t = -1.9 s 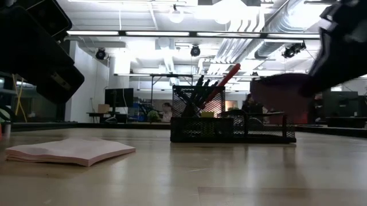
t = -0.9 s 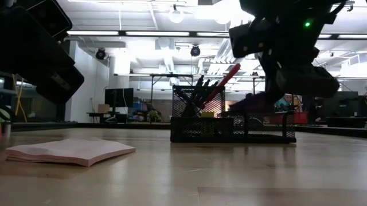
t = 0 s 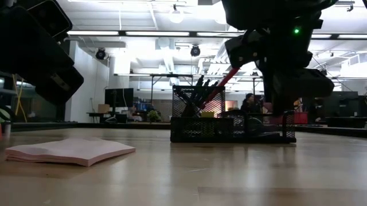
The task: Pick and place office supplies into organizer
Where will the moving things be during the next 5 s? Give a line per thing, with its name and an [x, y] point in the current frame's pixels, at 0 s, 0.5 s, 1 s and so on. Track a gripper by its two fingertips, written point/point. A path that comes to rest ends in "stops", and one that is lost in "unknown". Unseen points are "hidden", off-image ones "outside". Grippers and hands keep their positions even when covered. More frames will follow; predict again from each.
pink sticky note pad: [72, 151] [72, 151] [72, 151] [72, 151] [72, 151] [75, 153] [78, 154] [81, 154] [82, 152] [96, 131] [145, 72]
robot's left gripper: [84, 75]/[81, 72] [85, 80]/[82, 77] [81, 88]/[79, 86] [75, 91]/[72, 89] [109, 20]/[105, 16] [102, 49]/[98, 47] [103, 116]/[73, 117] [122, 172]/[92, 194] [108, 183]/[106, 184] [132, 143]/[132, 143] [178, 77]/[178, 77]
robot's right gripper: [275, 114]/[269, 101] [226, 39]/[231, 36] outside/[151, 10] [144, 84]/[161, 78] outside outside outside outside outside outside outside

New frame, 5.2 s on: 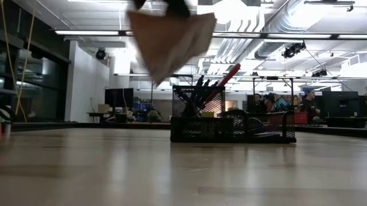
pink sticky note pad: [170, 42] [251, 1] [263, 19] hidden hidden hidden [228, 1] [231, 2] [261, 11] [272, 18] [265, 69]
robot's left gripper: [202, 34]/[202, 34] outside outside outside outside outside outside outside outside [199, 38]/[186, 19] [255, 39]/[254, 15]
robot's right gripper: outside outside outside outside outside outside outside outside outside [293, 14]/[293, 14] [279, 68]/[279, 68]

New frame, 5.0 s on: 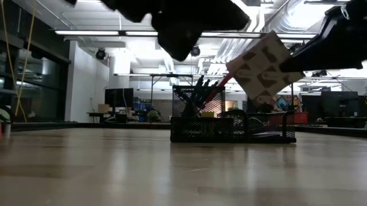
purple sticky note pad: [256, 129] [256, 129] [256, 129] [256, 129] [257, 131] [257, 132] [259, 134] stops
pink sticky note pad: [265, 69] [263, 85] [260, 98] [255, 116] [262, 121] [263, 121] [263, 126] [263, 131] stops
robot's left gripper: [255, 39]/[254, 15] outside outside outside outside outside outside outside [150, 19]/outside [141, 52]/[129, 42] [116, 48]/[105, 39]
robot's right gripper: [279, 68]/[279, 68] [266, 65]/[266, 65] [269, 89]/[269, 89] [260, 105]/[259, 103] [268, 110]/[260, 101] [262, 109]/[257, 103] [250, 112]/[250, 111] [254, 119]/[251, 115] [238, 85]/[231, 87] outside [311, 9]/[309, 10]

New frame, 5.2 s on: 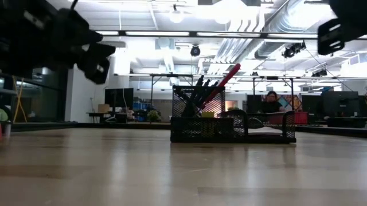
robot's left gripper: [119, 52]/[109, 43] [121, 53]/[115, 46] [118, 74]/[113, 68] stops
robot's right gripper: outside/[328, 1] outside [321, 13]/[320, 14] [321, 19]/[320, 19] [321, 19]/[320, 20] [321, 19]/[320, 20] [321, 20]/[320, 20] [321, 19]/[320, 20] [321, 20]/[320, 20] [320, 20]/[319, 20] [293, 28]/[292, 28]

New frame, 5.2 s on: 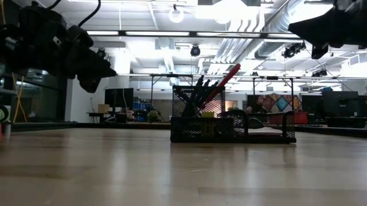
robot's left gripper: [117, 74]/[113, 68] [117, 73]/[113, 66] [117, 76]/[113, 70] [117, 76]/[113, 70] [116, 76]/[112, 70] [104, 47]/[99, 40] [93, 45]/[85, 37] stops
robot's right gripper: [288, 29]/[288, 29] [287, 50]/[287, 50] stops

